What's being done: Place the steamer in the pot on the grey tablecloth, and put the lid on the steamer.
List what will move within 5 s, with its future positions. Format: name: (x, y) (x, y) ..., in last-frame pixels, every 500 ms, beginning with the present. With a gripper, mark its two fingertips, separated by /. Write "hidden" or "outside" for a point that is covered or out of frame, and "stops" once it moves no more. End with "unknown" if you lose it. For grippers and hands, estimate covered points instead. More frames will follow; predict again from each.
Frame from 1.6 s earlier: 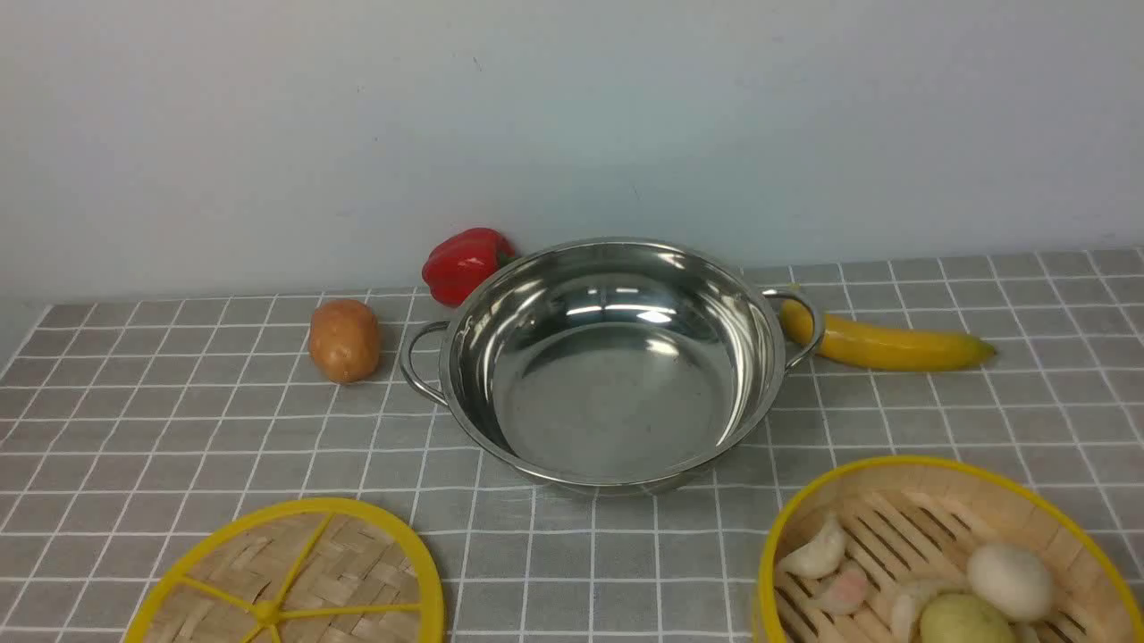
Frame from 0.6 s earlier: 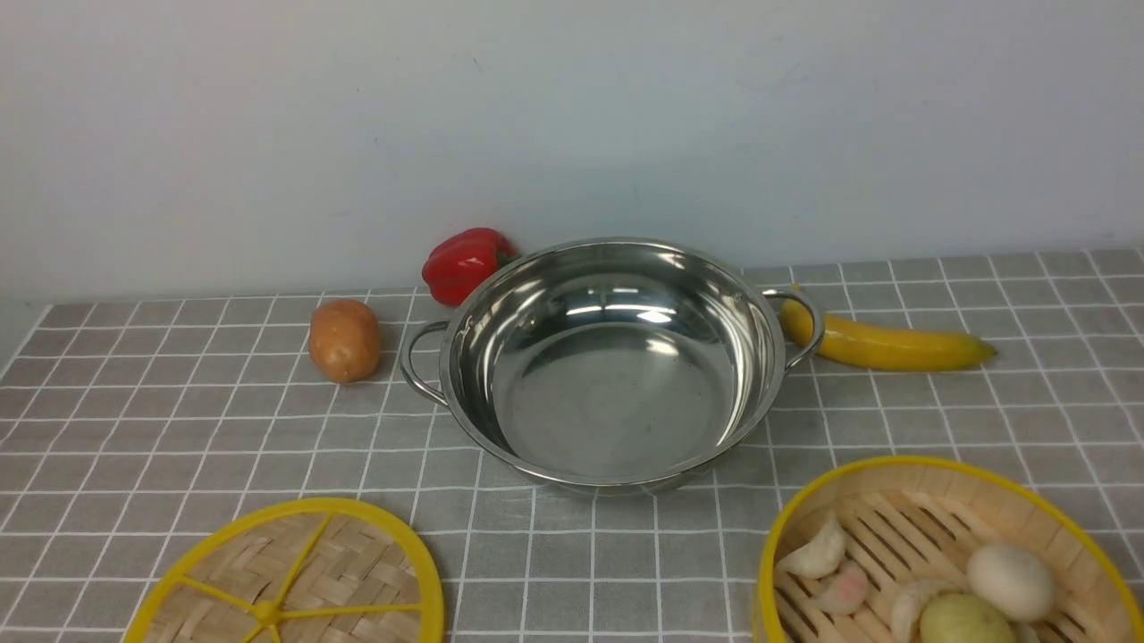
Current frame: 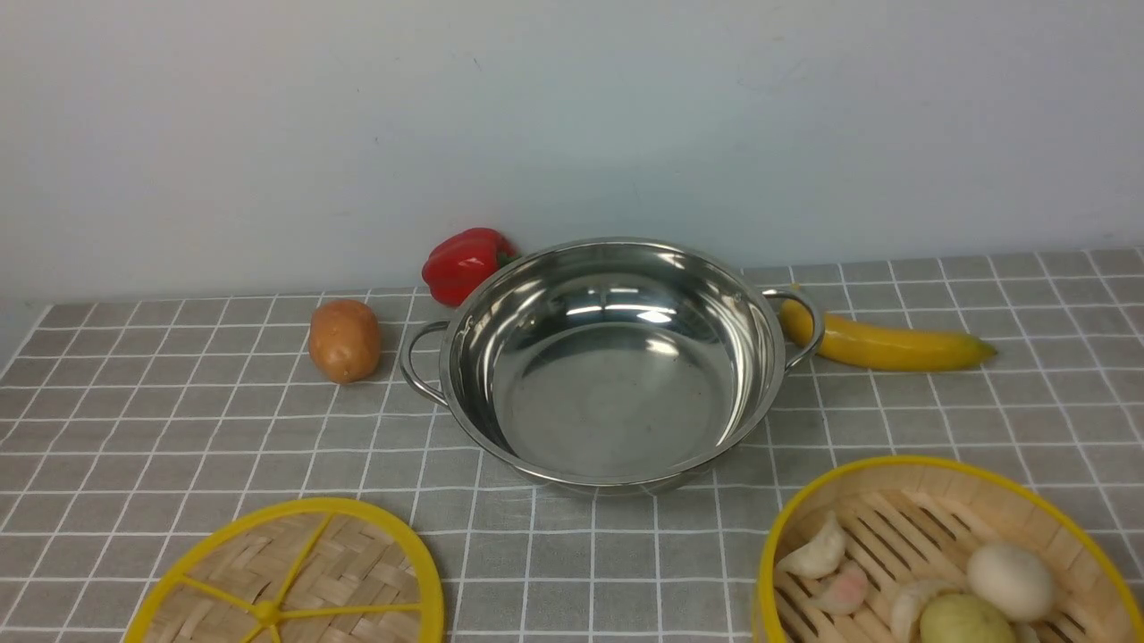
yellow-rimmed bamboo steamer with food: (953, 600) (953, 600) (953, 600) (953, 600) (953, 600) (953, 600) (953, 600) (953, 600) (957, 598) (974, 546) (948, 453)
robot's right gripper: outside outside outside outside (1053, 479)/(1084, 458) (850, 540)/(883, 518) (771, 618)/(809, 607) (756, 641)/(794, 632) outside outside (854, 502)/(865, 496)

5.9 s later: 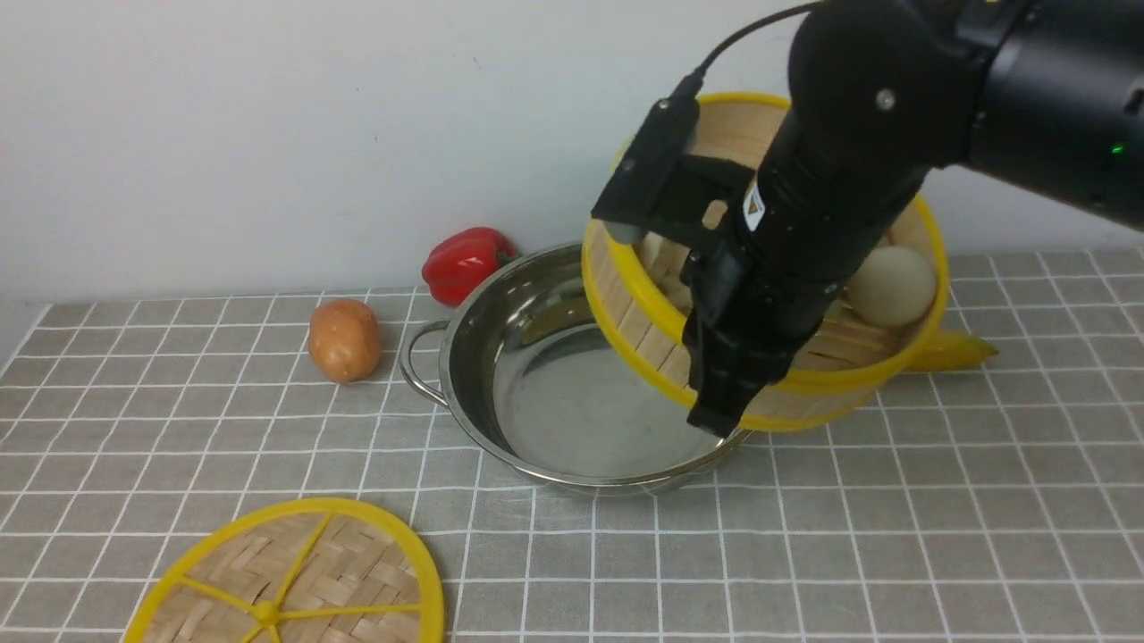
yellow-rimmed bamboo steamer with food: (765, 263) (678, 262) (621, 286) (614, 314) (623, 348) (622, 358) (613, 370) stops
robot's right gripper: (713, 378)/(718, 368) (655, 369)/(658, 359) (625, 411)/(624, 401) (633, 422)/(632, 412) (643, 462)/(642, 452) (643, 469)/(643, 459) (643, 470)/(639, 424) (605, 407)/(603, 355) (602, 325)/(624, 286) (708, 34)/(708, 34) outside

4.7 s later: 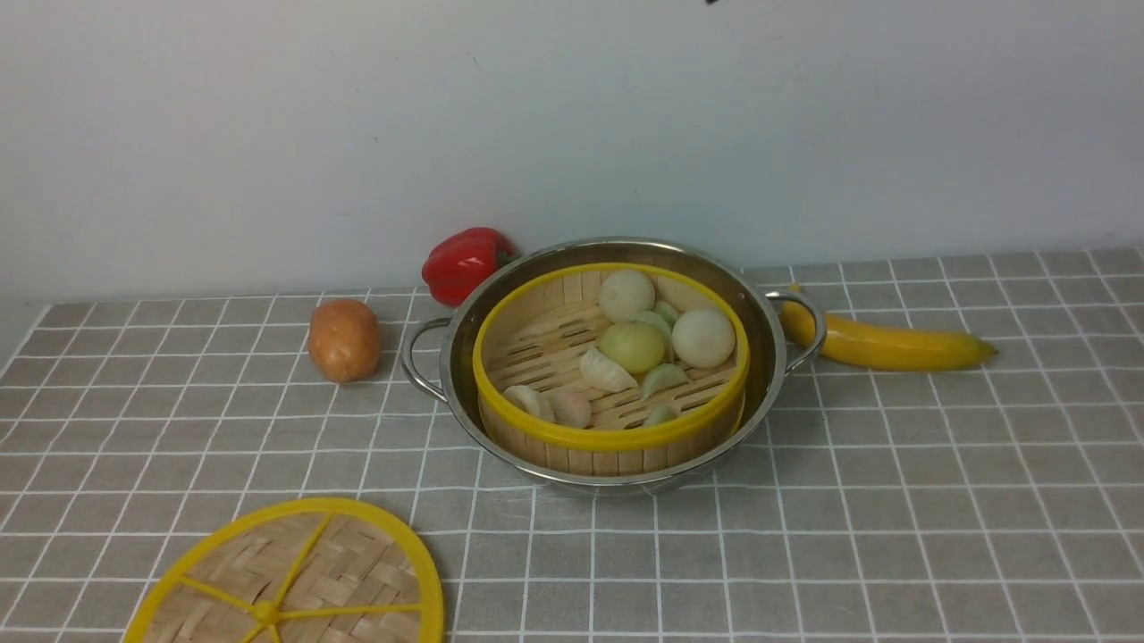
robot's left gripper: outside outside outside outside outside outside outside outside outside outside (77, 597)/(119, 612)
robot's right gripper: outside (1104, 42)/(1110, 40) outside outside outside outside stops

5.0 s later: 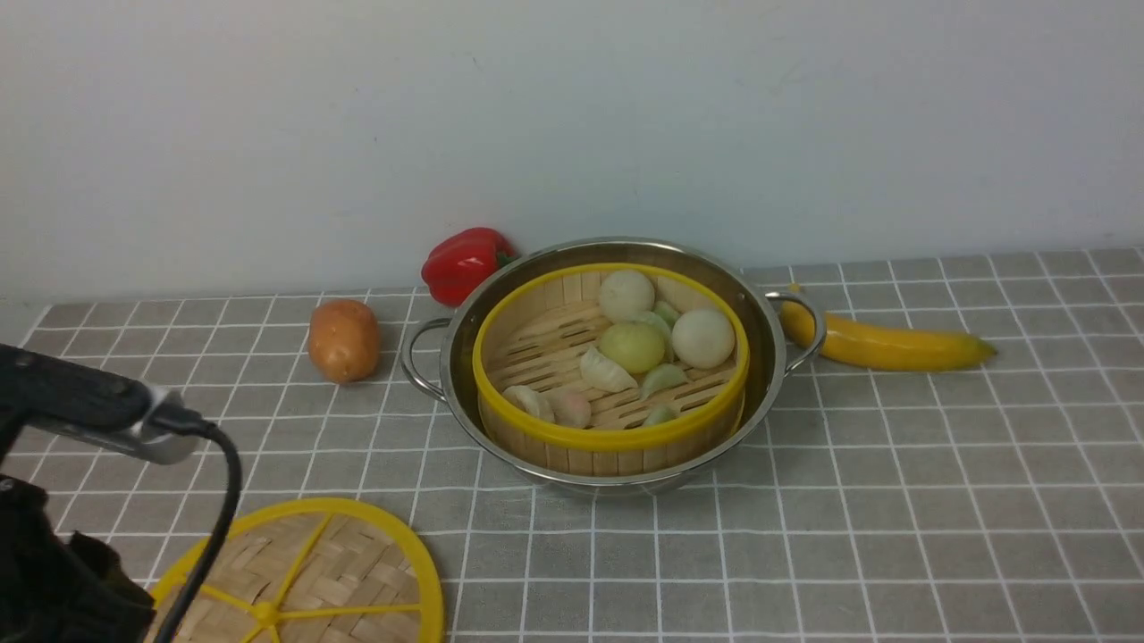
yellow-rimmed woven bamboo lid: (281, 622) (281, 622) (281, 622) (281, 623) (282, 626) (275, 548) (302, 449) (408, 318) (538, 293) (566, 305) (588, 294)
robot's left gripper: (77, 597)/(119, 612) (214, 588)/(246, 598) (250, 586)/(276, 600) (258, 608)/(284, 620) (266, 613)/(280, 619) (254, 536)/(267, 542) (268, 388)/(282, 395) (397, 262)/(409, 273) (524, 239)/(534, 251) (559, 264)/(565, 278) (582, 250)/(587, 265)

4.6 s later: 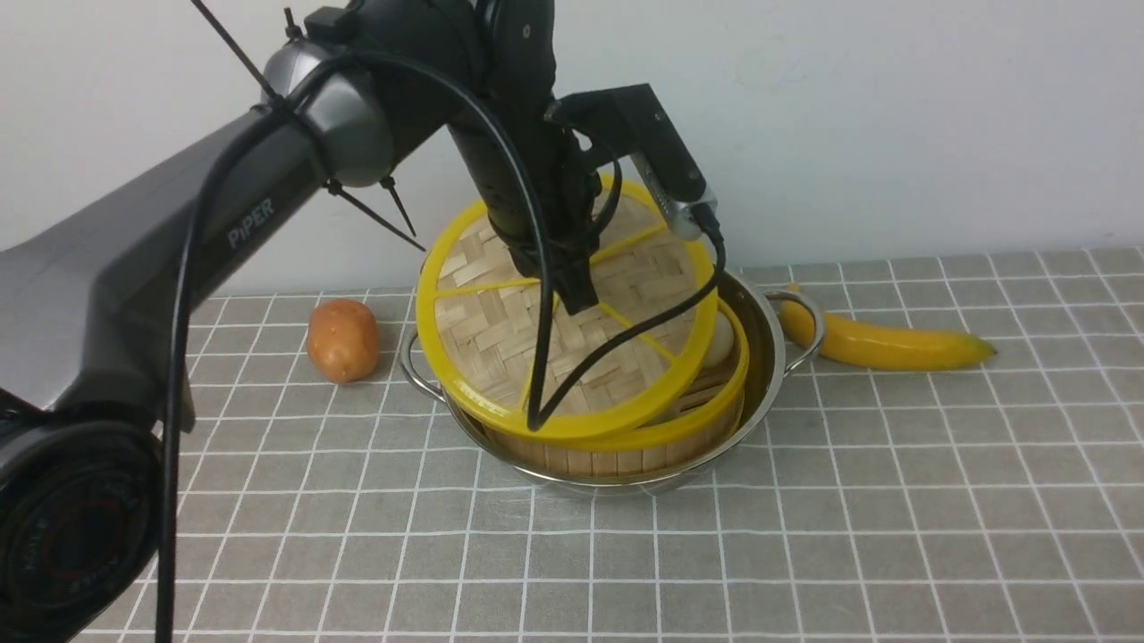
yellow-rimmed woven bamboo lid: (567, 307) (594, 291) (597, 304) (600, 316) (604, 327) (608, 338) stops
robot's left gripper: (560, 265)/(566, 279) (585, 249)/(590, 264) (584, 265)/(589, 279) (596, 270)/(601, 285) (604, 282)/(609, 296) (614, 273)/(619, 287) (611, 290)/(616, 303) (610, 282)/(616, 297) (586, 186)/(627, 238) (543, 10)/(605, 29) outside/(537, 0)

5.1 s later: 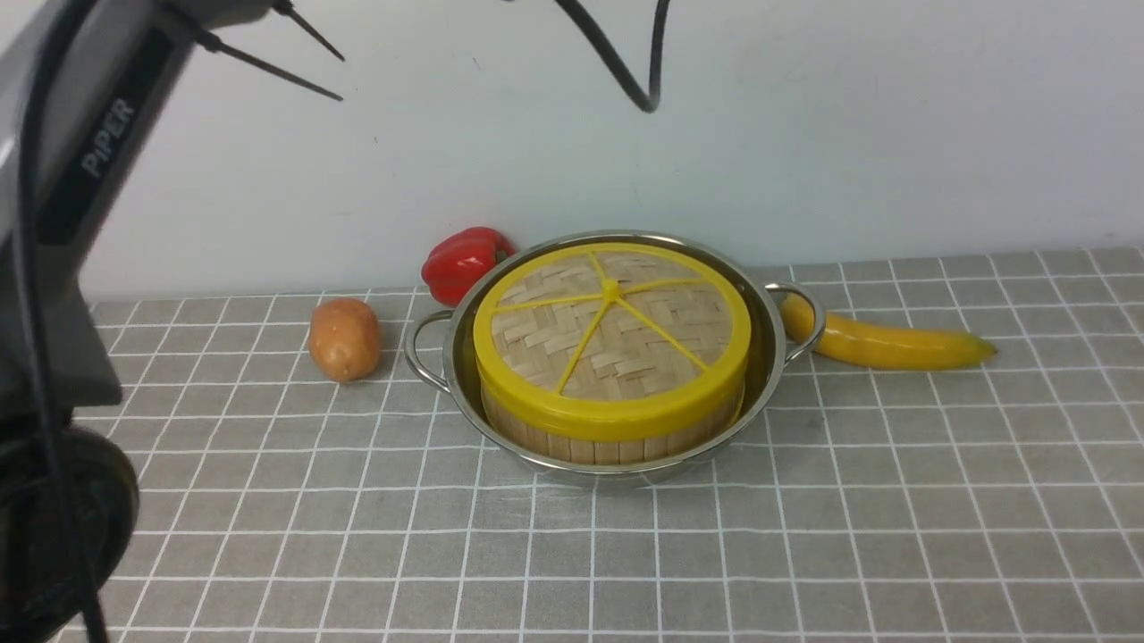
robot's left gripper: outside outside outside/(47, 199) outside outside outside stops

